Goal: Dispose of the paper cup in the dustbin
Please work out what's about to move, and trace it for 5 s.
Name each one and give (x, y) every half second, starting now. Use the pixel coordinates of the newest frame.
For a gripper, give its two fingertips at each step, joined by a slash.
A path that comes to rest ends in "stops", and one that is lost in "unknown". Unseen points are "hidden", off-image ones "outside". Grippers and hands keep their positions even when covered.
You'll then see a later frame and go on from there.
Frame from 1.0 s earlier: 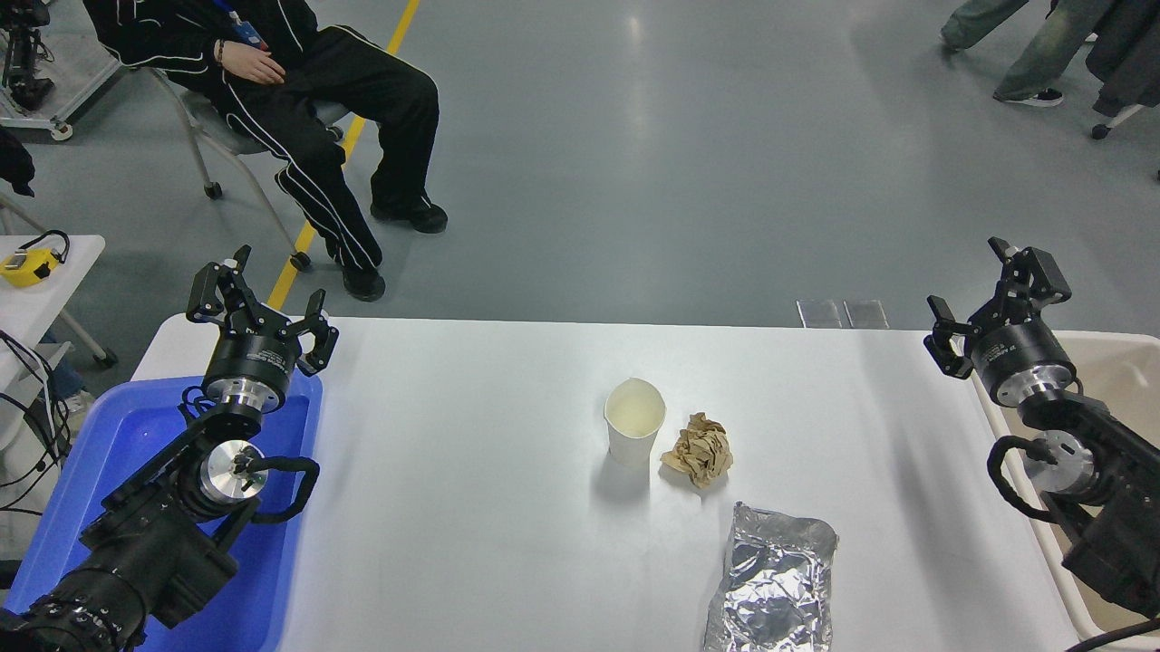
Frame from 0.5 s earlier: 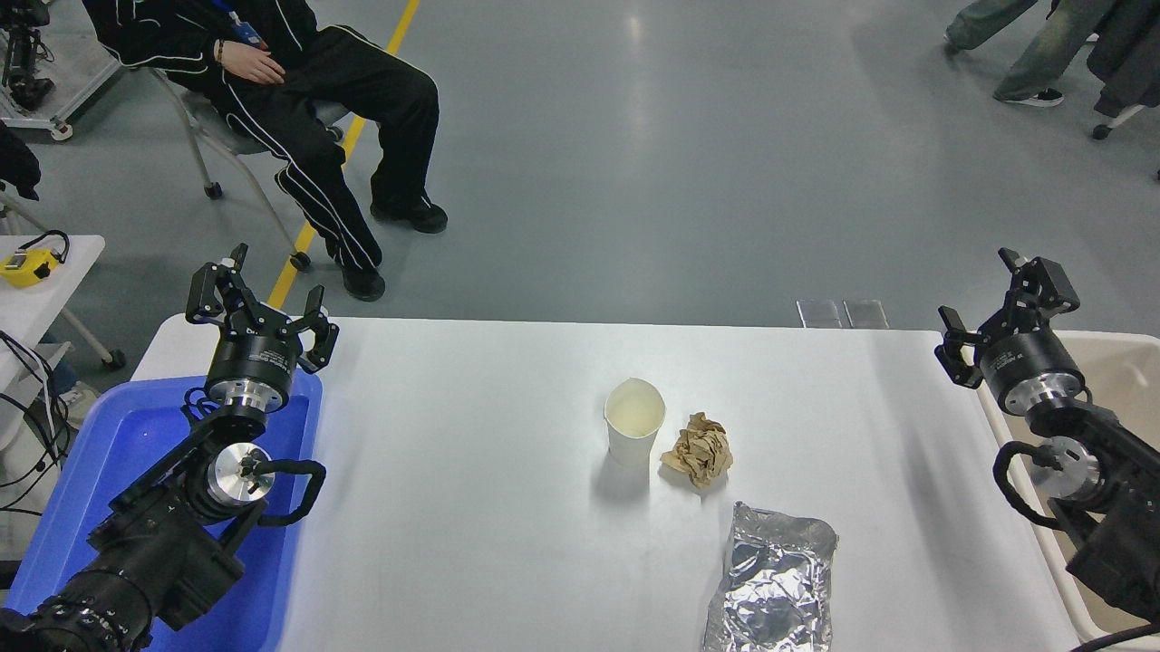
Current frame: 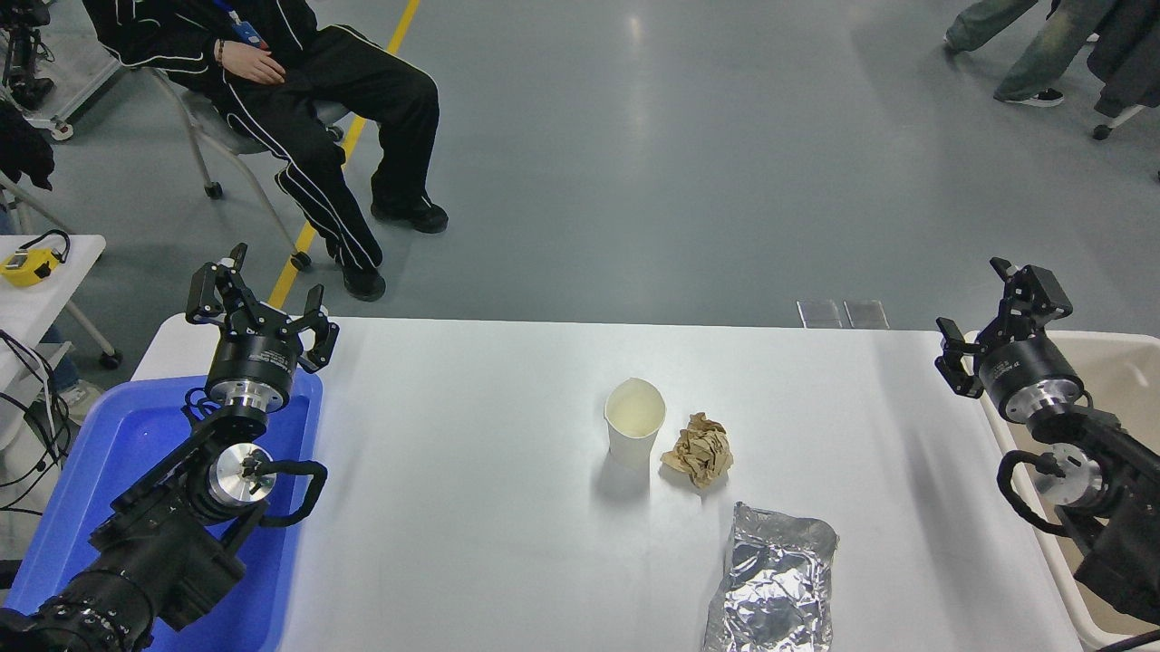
white paper cup: (633, 422) (633, 422) (633, 422) (633, 422) (633, 422) (633, 422) (633, 422) (640, 442) (643, 436) (614, 357) (771, 221)
right gripper: (941, 319)/(993, 259) (914, 299)/(945, 232) (778, 247)/(766, 238) (653, 339)/(642, 327) (658, 398)/(649, 386) (640, 415)/(631, 400) (647, 435)/(635, 420) (667, 435)/(653, 418) (671, 431)/(658, 418) (649, 355)/(633, 342) (798, 228)/(800, 217)

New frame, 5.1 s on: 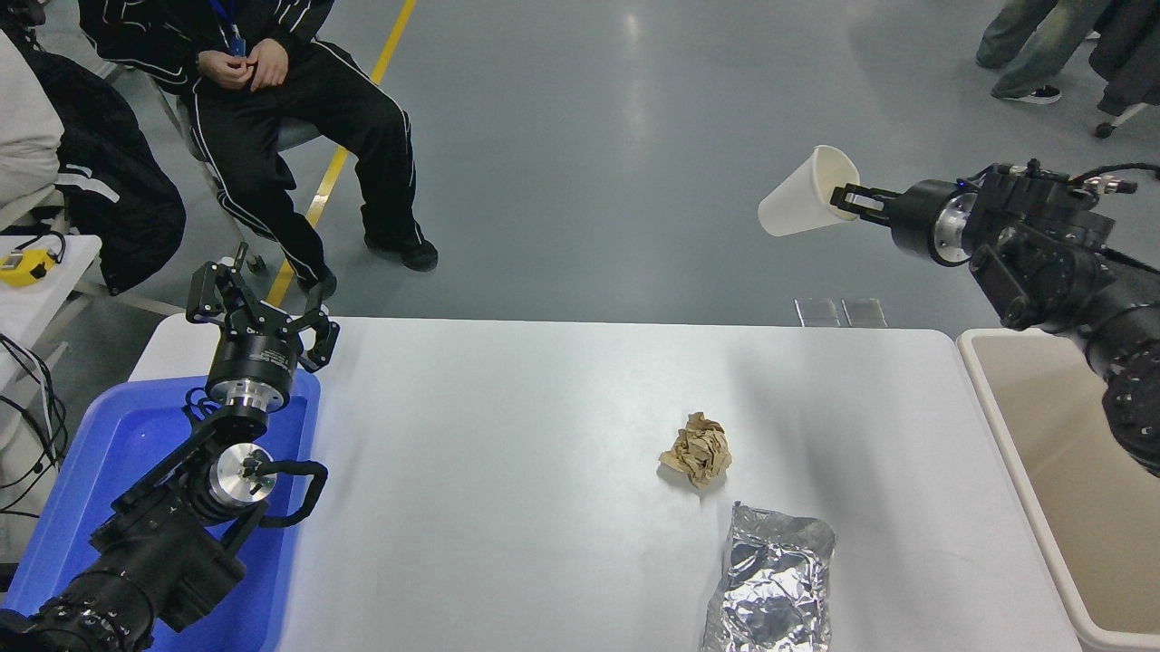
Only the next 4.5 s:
white paper cup: (810, 192) (1103, 224) hidden hidden (1106, 494) hidden hidden hidden hidden hidden
right gripper: (836, 201)/(841, 190) (1121, 230)/(1135, 215) outside outside (1091, 484)/(1106, 473) (1096, 467)/(1113, 455) (1139, 375)/(1155, 366) outside (1021, 255)/(1062, 173) (981, 208)/(1037, 127)

